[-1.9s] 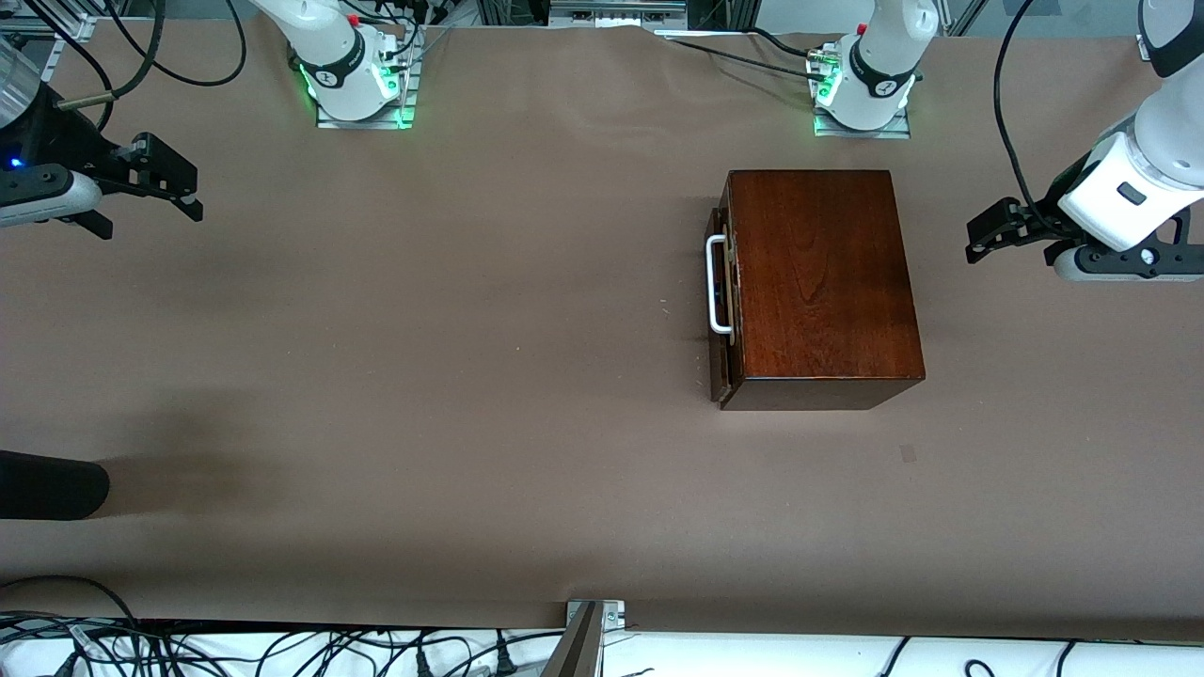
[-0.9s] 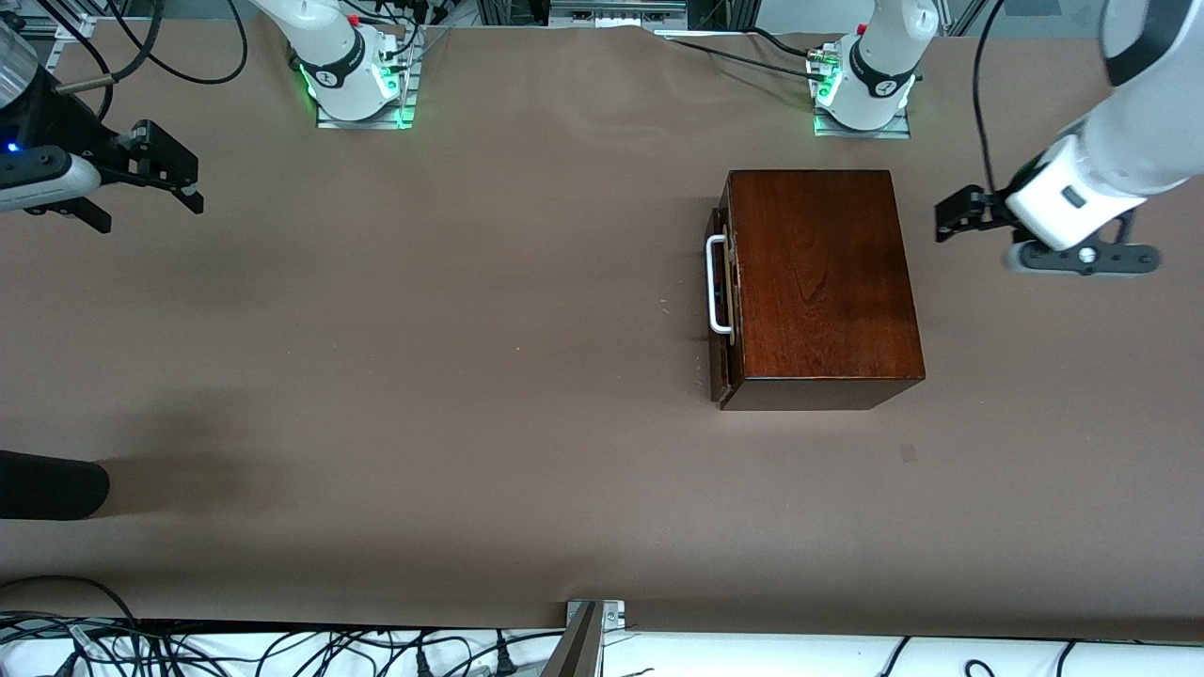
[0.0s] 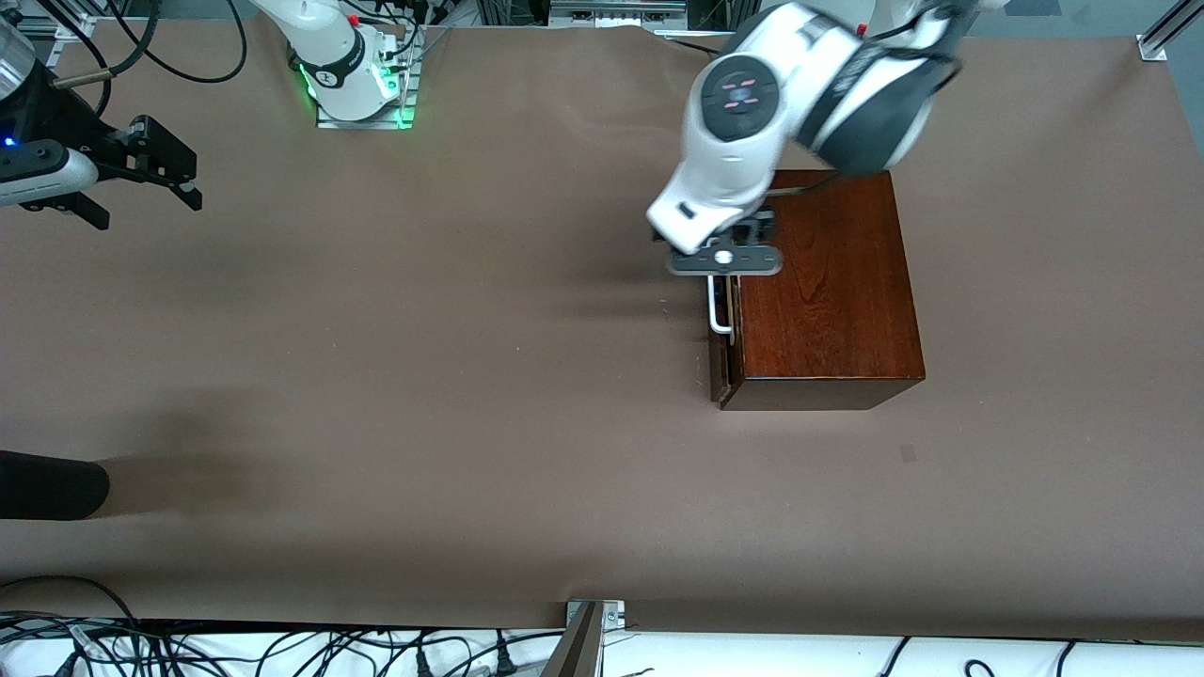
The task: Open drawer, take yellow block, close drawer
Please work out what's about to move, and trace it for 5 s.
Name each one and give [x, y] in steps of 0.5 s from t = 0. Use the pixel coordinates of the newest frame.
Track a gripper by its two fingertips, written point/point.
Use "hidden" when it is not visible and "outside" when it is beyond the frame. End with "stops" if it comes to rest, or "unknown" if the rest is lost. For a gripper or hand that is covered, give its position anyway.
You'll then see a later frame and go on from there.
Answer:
wooden drawer with white handle: [798, 288] [798, 288] [798, 288] [788, 288] [758, 288] [733, 288] [712, 289] stops
yellow block: hidden hidden hidden hidden [705, 252] [692, 253] [670, 256] stops
robot's left gripper: [684, 238]/[746, 237] [659, 252]/[715, 249] [669, 259]/[722, 255] [668, 270]/[718, 265] [639, 279]/[690, 275] [585, 274]/[636, 273] [565, 276]/[617, 275] [564, 263]/[622, 260] [704, 245]/[775, 241] [883, 258]/[962, 265] [978, 247]/[1055, 255]
robot's right gripper: [111, 223]/[196, 205] [119, 223]/[203, 205] [119, 223]/[203, 205] [116, 223]/[201, 205] [116, 227]/[201, 209] [166, 255]/[245, 234] [225, 278]/[296, 250] [232, 277]/[303, 248] [273, 269]/[341, 235] [446, 230]/[496, 184] [601, 215]/[628, 165]

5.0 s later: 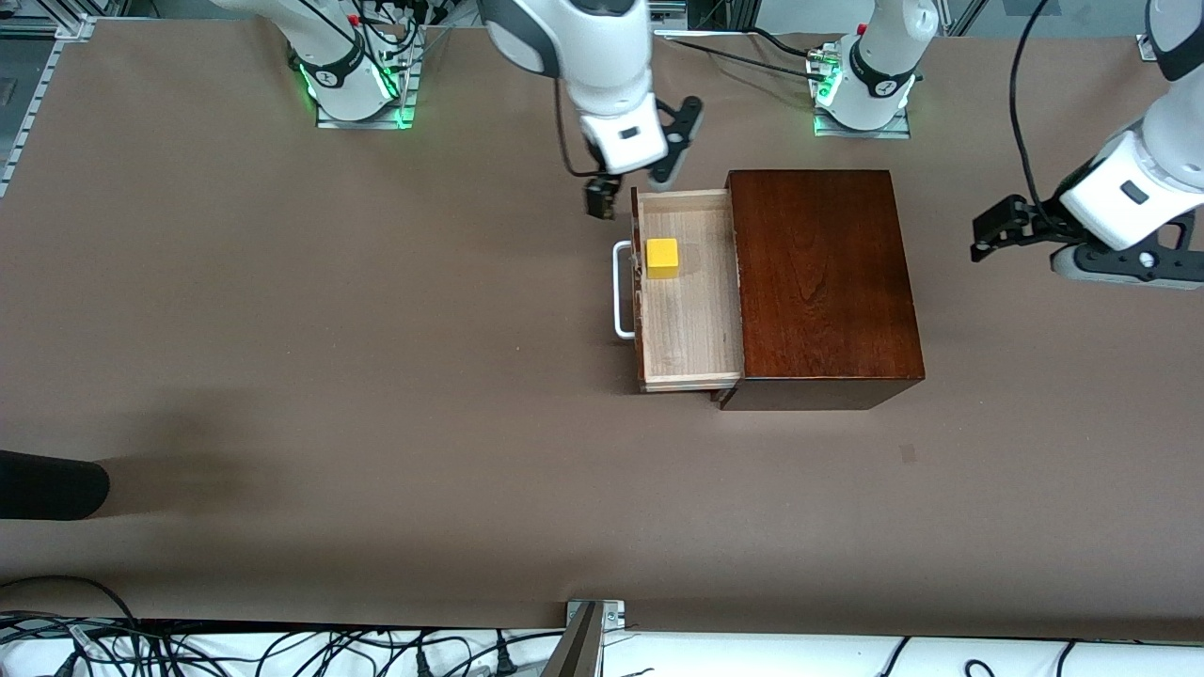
yellow block: [662, 258] [662, 258] [662, 258] [662, 258] [651, 261] [604, 277] [557, 293] [390, 337] [332, 319] [350, 319] [351, 324]
robot's left gripper: [980, 248]/[1056, 256] [1012, 269]/[1089, 273] [1036, 266]/[1113, 267] [1035, 266]/[1111, 267] [1027, 266]/[1104, 267] [1025, 264]/[1102, 266] [978, 256]/[1054, 264] [815, 243]/[880, 269] [642, 213]/[690, 253] [588, 224]/[614, 278] [588, 257]/[587, 306]
robot's right gripper: [606, 215]/[631, 166] [655, 246]/[663, 198] [661, 264]/[664, 217] [662, 276]/[664, 231] [663, 271]/[663, 244] [656, 257]/[658, 229] [544, 303]/[562, 270] [347, 346]/[378, 320] [311, 321]/[344, 312] [336, 316]/[365, 312] [337, 326]/[365, 324]

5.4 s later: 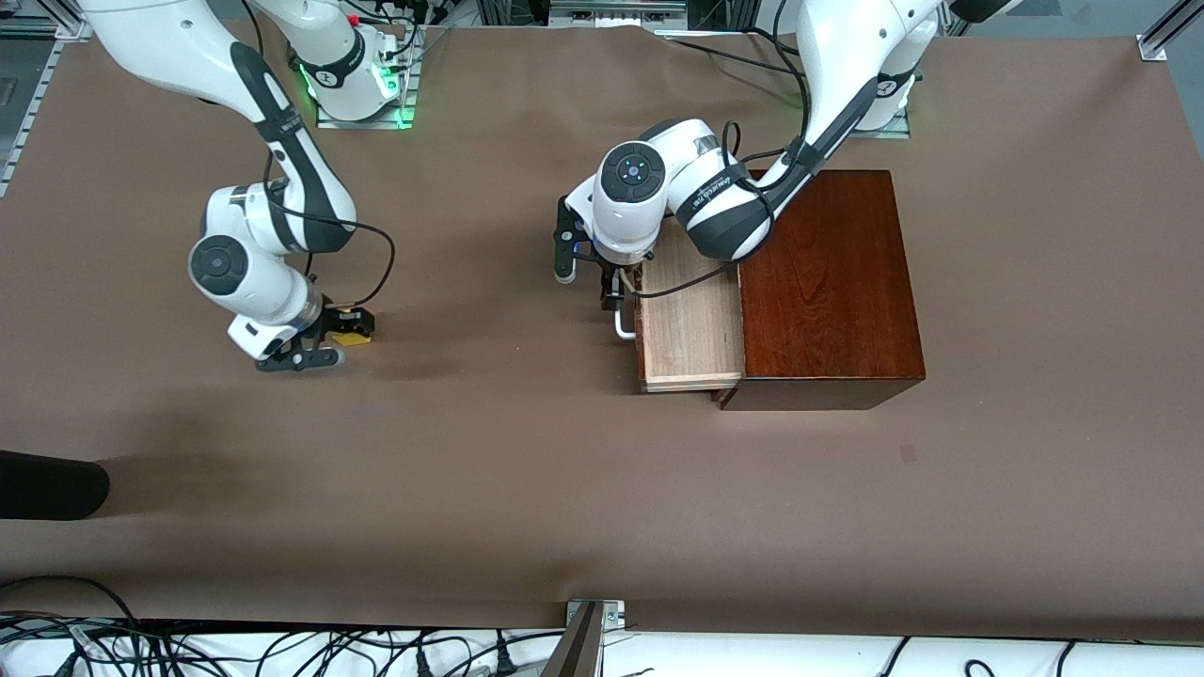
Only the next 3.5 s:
wooden drawer with white handle: [704, 290] [739, 289] [775, 288] [798, 288] stops
robot's left gripper: [616, 252]/[614, 301] [639, 249]/[638, 299] [670, 250]/[671, 302] [707, 264]/[712, 317] [730, 264]/[740, 320] [842, 270]/[881, 328] [920, 280]/[995, 311] [995, 256]/[1068, 265]
robot's right gripper: [322, 337]/[364, 334] [237, 341]/[300, 336] [158, 327]/[235, 316] [155, 325]/[231, 315] [157, 321]/[233, 311] [159, 320]/[234, 309] [165, 314]/[239, 303] [166, 313]/[239, 302]

